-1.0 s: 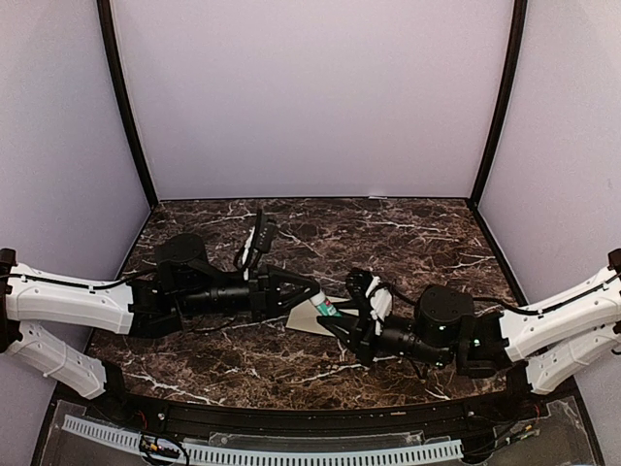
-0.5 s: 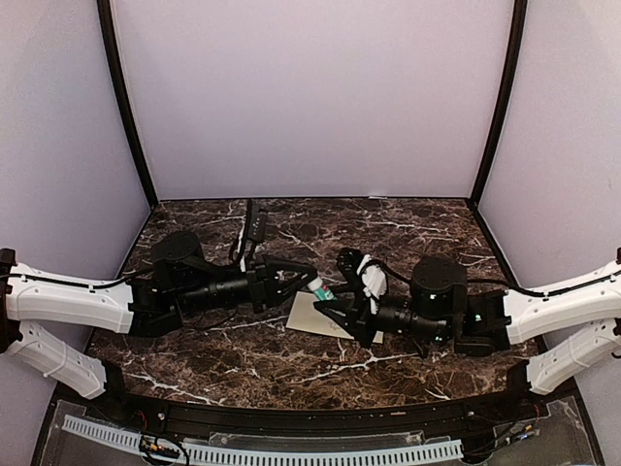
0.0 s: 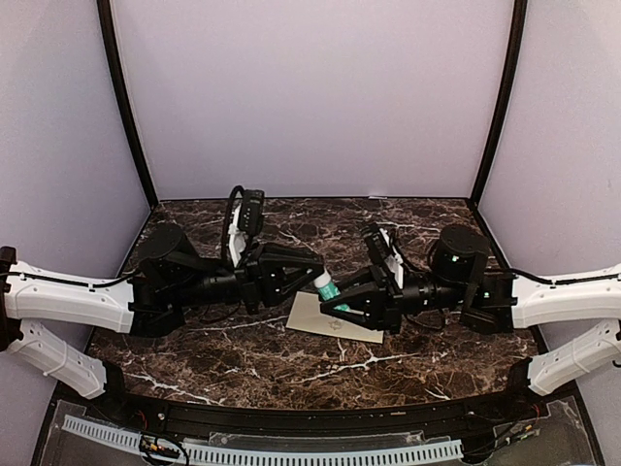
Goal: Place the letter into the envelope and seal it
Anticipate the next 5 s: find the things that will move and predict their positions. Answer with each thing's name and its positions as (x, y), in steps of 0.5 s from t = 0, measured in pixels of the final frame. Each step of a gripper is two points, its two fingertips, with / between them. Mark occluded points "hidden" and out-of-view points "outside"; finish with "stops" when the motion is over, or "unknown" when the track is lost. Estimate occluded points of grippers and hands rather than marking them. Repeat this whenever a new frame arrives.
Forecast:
green and white glue stick: (332, 295) (324, 268) (319, 267) (318, 274) (315, 266) (290, 258) (266, 281) (258, 318) (257, 323) stops
robot's left gripper: (325, 267)/(324, 274) (317, 230)/(322, 231) (309, 243)/(314, 243) (318, 245)/(319, 249) (303, 255)/(310, 260) (250, 256)/(268, 262) (170, 271)/(208, 271) (164, 276)/(203, 276) (165, 276)/(203, 276) (166, 277)/(205, 278) (169, 271)/(211, 274)
robot's right gripper: (321, 305)/(320, 297) (303, 263)/(308, 256) (304, 274)/(310, 266) (306, 284)/(306, 277) (302, 277)/(304, 270) (286, 263)/(291, 258) (243, 298)/(250, 294) (256, 330)/(262, 326) (251, 332)/(262, 324) (249, 310)/(268, 297) (345, 223)/(375, 212)

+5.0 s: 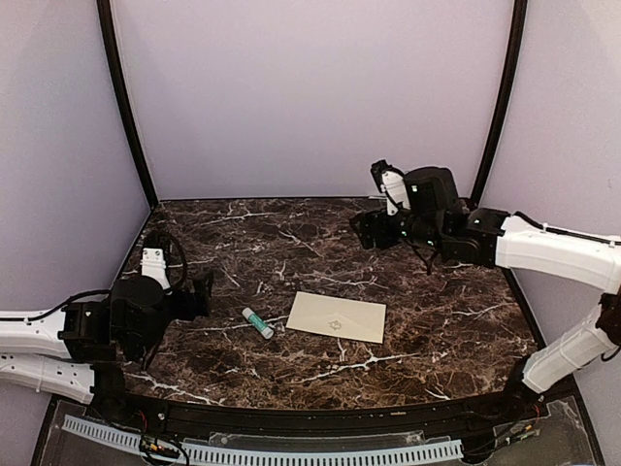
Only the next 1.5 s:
robot's left gripper: (169, 269)/(211, 272) (143, 239)/(182, 235) (138, 247)/(172, 246) (134, 248)/(167, 246)
robot's right gripper: (351, 222)/(382, 212) (437, 210)/(472, 209) (456, 231)/(488, 230) (464, 232)/(496, 233)

